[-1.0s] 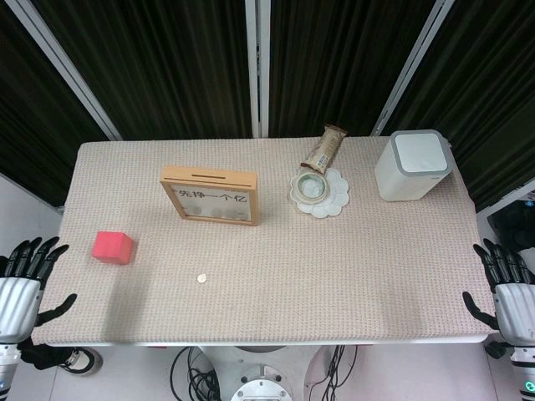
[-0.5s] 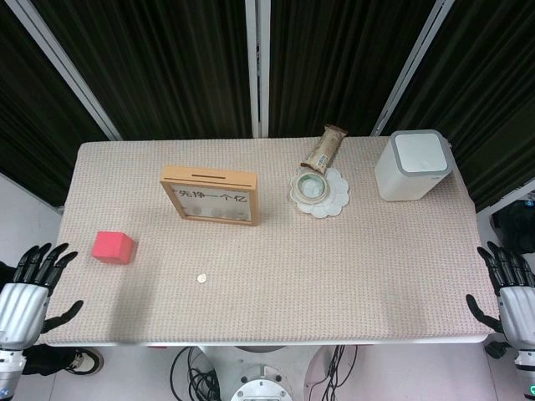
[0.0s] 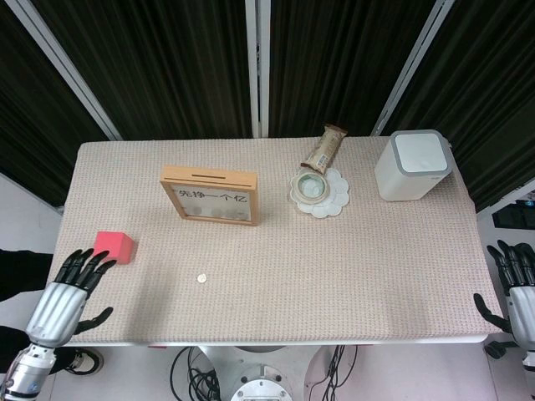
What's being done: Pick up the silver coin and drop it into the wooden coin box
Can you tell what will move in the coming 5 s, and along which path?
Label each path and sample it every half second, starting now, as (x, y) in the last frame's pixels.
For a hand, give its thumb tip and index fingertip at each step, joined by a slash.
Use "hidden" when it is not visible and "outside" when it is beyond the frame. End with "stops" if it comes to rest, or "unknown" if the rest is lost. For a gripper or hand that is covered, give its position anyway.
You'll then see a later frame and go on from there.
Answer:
left robot hand: (111, 309)/(115, 261) (160, 313)/(173, 270) (183, 301)/(196, 266) (192, 295)/(201, 272) (195, 291)/(202, 274) (197, 289)/(204, 273) (197, 288)/(203, 274) (197, 288)/(202, 276) (201, 285)/(204, 277) (202, 282)/(203, 276) (200, 279)/(200, 272)
right robot hand: (476, 294)/(488, 246) (479, 294)/(492, 246) (481, 295)/(495, 246) (485, 296)/(499, 247) (487, 296)/(502, 247) (489, 296)/(505, 248) (491, 295)/(506, 247) stops

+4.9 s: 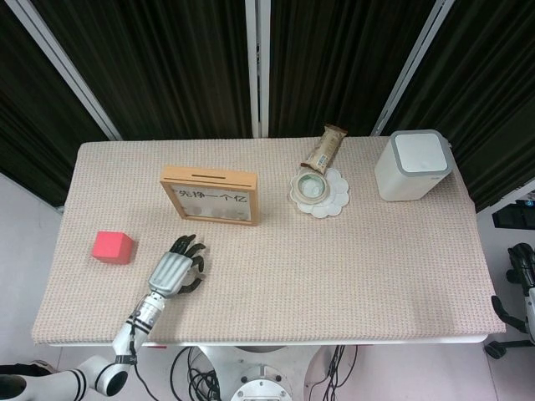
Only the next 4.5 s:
silver coin: (201, 277) (201, 277) (197, 277) (143, 249) (170, 194) (195, 184) (208, 177) (206, 175) (206, 176) hidden
left robot hand: (200, 279)/(201, 272) (200, 277)/(200, 274) (195, 279)/(195, 276) (140, 252)/(139, 248) (166, 196)/(166, 192) (192, 186)/(192, 182) (207, 178)/(206, 174) (204, 176)/(203, 172) (204, 177)/(203, 173) (202, 179)/(211, 154)

